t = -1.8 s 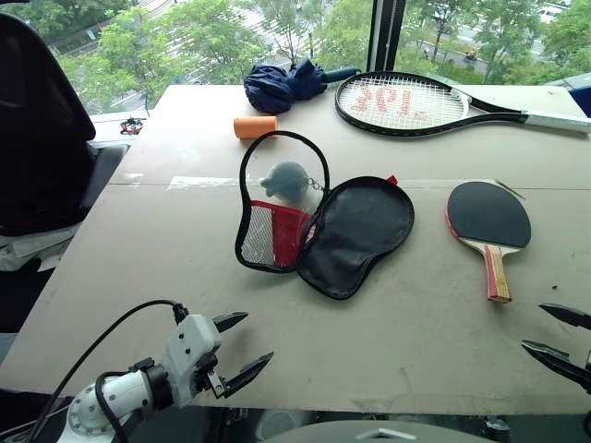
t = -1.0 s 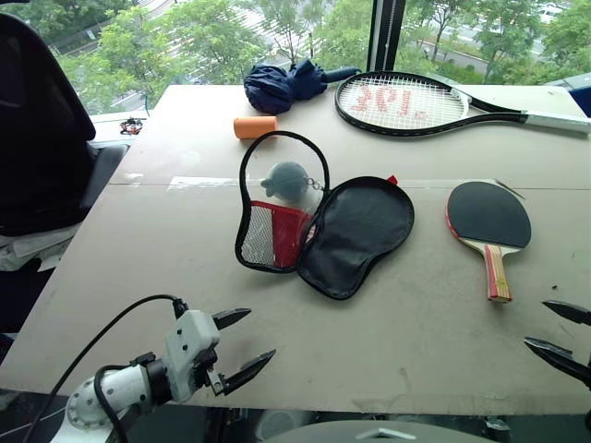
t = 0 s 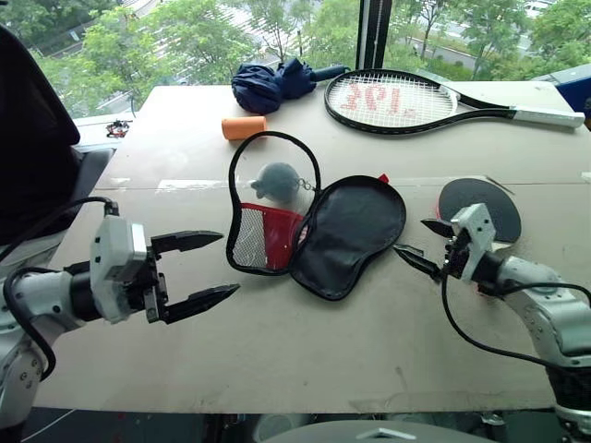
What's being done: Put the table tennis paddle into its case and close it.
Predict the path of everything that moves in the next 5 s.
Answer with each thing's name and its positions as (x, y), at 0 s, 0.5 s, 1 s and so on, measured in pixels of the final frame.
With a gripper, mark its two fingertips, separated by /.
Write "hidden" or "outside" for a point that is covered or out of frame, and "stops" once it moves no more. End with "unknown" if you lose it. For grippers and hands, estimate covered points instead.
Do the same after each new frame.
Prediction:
table tennis paddle: (480, 224) (474, 221) (474, 221) (466, 217) (466, 217) (464, 216) (462, 218) (434, 187) (387, 181) (369, 198) (371, 205)
red and black paddle case: (311, 221) (305, 222) (314, 230) (329, 226) stops
left gripper: (224, 235)/(241, 285) (230, 229)/(247, 281) (228, 228)/(247, 278) (229, 226)/(248, 276) (235, 224)/(253, 274) (243, 218)/(259, 269) (249, 212)/(262, 265) (248, 202)/(261, 254) (246, 199)/(259, 250) (243, 201)/(255, 253) (233, 214)/(245, 263)
right gripper: (420, 221)/(392, 246) (386, 236)/(363, 233) (400, 224)/(393, 220) (404, 199)/(400, 196) (416, 186)/(408, 186) (478, 234)/(455, 237) (482, 254)/(463, 257) (459, 229)/(443, 234) (414, 221)/(398, 226) (396, 234)/(379, 240) (406, 222)/(380, 232)

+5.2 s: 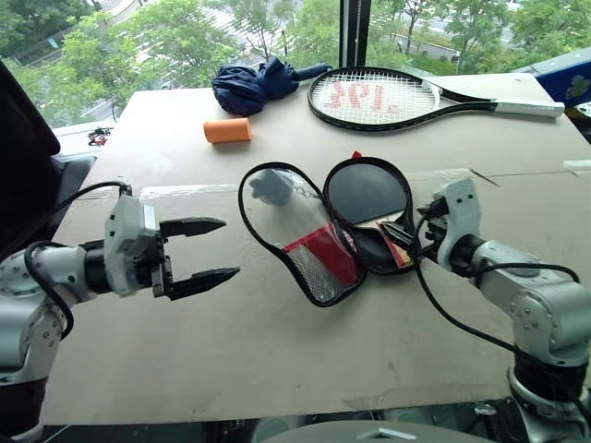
table tennis paddle: (372, 206) (378, 206) (381, 207) (377, 207) (380, 207) (376, 210) (377, 213) (370, 234) (368, 250) stops
red and black paddle case: (334, 227) (339, 226) (353, 217) (377, 213) (379, 213) (376, 216) (376, 221) (369, 242) (366, 260) stops
grey-blue plush keychain: (271, 187) (277, 186) (283, 185) (277, 181) (281, 180) (279, 180) (280, 181) (284, 182) (294, 184) (300, 186) (299, 186)
left gripper: (227, 222)/(240, 269) (253, 234)/(267, 270) (312, 200)/(329, 235) (368, 163)/(384, 203) (313, 197)/(322, 248) (288, 196)/(299, 249) (278, 184)/(292, 237) (282, 185)/(295, 238) (283, 186)/(294, 240) (277, 186)/(289, 237) (267, 177)/(284, 217)
right gripper: (413, 212)/(380, 224) (478, 239)/(455, 272) (497, 247)/(476, 285) (503, 234)/(477, 267) (444, 202)/(416, 216) (416, 218)/(400, 222) (398, 235)/(393, 230) (389, 259)/(385, 253) (386, 281)/(382, 275) (398, 276)/(391, 274) (413, 237)/(397, 255)

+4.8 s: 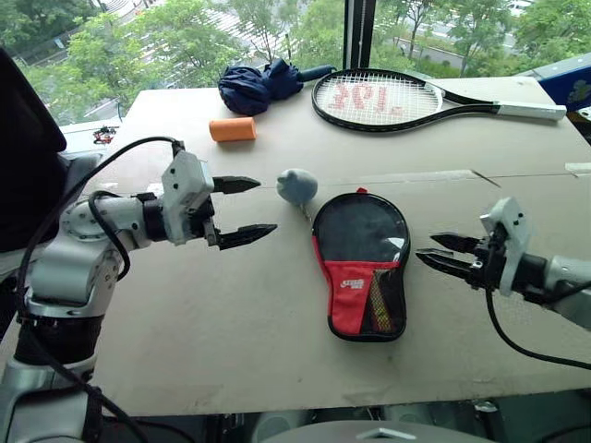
grey-blue plush keychain: (297, 186) (301, 185) (304, 185) (315, 173) (356, 160) (411, 176) (464, 209) (469, 217) (467, 212) stops
left gripper: (261, 183)/(278, 225) (276, 170)/(292, 205) (291, 176)/(302, 196) (308, 172)/(313, 182) (355, 158)/(357, 167) (407, 173)/(409, 183) (450, 205)/(452, 217) (431, 208)/(431, 228) (403, 198)/(401, 228) (379, 197)/(375, 235) (392, 226)/(384, 262)
right gripper: (429, 236)/(415, 252) (389, 238)/(371, 261) (374, 238)/(354, 265) (374, 240)/(354, 269) (371, 246)/(351, 276) (370, 249)/(349, 280) (370, 249)/(348, 281) (379, 248)/(359, 280) (389, 247)/(372, 278) (416, 240)/(400, 269) (464, 206)/(446, 231)

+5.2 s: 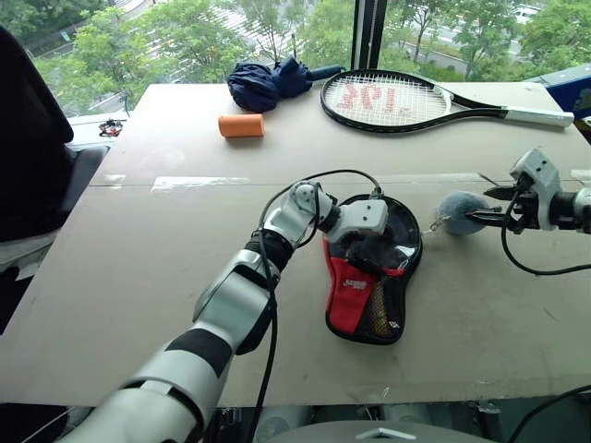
table tennis paddle: (373, 257) (377, 258) (382, 260) stops
red and black paddle case: (371, 266) (375, 267) (380, 269) (381, 271) stops
grey-blue plush keychain: (464, 212) (468, 255) (474, 308) (468, 325) (471, 318) (470, 317) (464, 313) (456, 368) (426, 400) (454, 425) (466, 318)
left gripper: (397, 238)/(388, 272) (400, 241)/(390, 274) (403, 244)/(392, 276) (403, 245)/(393, 277) stops
right gripper: (483, 193)/(464, 215) (478, 243)/(467, 260) (477, 303)/(471, 315) (471, 308)/(467, 330) (470, 282)/(469, 315) (468, 293)/(464, 330) (466, 305)/(463, 316) (461, 371)/(455, 386) (437, 402)/(430, 422) (464, 425)/(457, 441) (474, 306)/(468, 320)

